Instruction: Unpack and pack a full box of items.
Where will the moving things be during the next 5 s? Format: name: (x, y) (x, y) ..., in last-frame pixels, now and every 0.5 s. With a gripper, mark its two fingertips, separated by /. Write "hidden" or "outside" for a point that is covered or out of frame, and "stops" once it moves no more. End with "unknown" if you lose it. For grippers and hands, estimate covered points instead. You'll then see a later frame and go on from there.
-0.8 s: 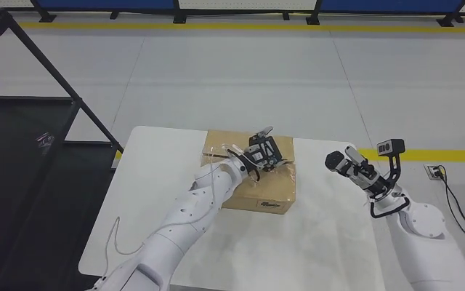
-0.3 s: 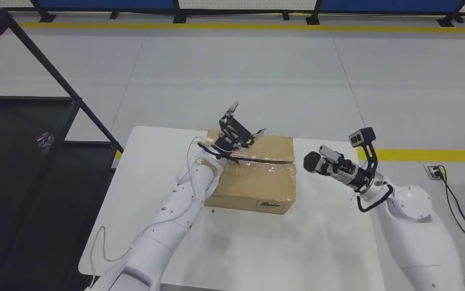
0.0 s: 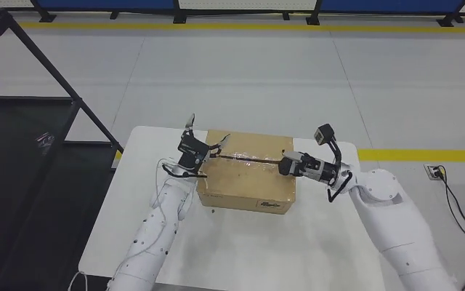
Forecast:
robot's left gripper: (188, 113)/(230, 135) (178, 125)/(223, 147) (164, 127)/(211, 145) (139, 136)/(189, 148) (131, 140)/(181, 150) (121, 147)/(172, 154) (132, 155)/(178, 162) (151, 159)/(192, 168) (155, 158)/(196, 168) (161, 158)/(201, 169) (165, 159)/(205, 170)
robot's right gripper: (284, 150)/(280, 164) (274, 146)/(277, 163) (278, 144)/(280, 163) (259, 144)/(264, 160) (245, 144)/(255, 160) (234, 142)/(245, 159) (219, 137)/(229, 155) (199, 134)/(209, 154) (207, 112)/(218, 129) (197, 132)/(212, 144) (186, 137)/(204, 152)

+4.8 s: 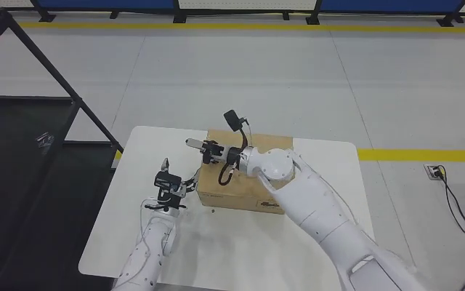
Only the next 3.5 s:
robot's left gripper: (162, 158)/(202, 170) (164, 158)/(204, 169) (157, 156)/(198, 166) (158, 154)/(199, 165) (158, 153)/(199, 164) (159, 149)/(200, 161) (159, 146)/(200, 158) (148, 140)/(192, 151)
robot's right gripper: (187, 140)/(206, 154) (188, 136)/(207, 153) (203, 137)/(221, 156) (211, 141)/(229, 160) (222, 143)/(240, 161) (238, 142)/(254, 160) (261, 145)/(276, 164) (292, 143)/(300, 166)

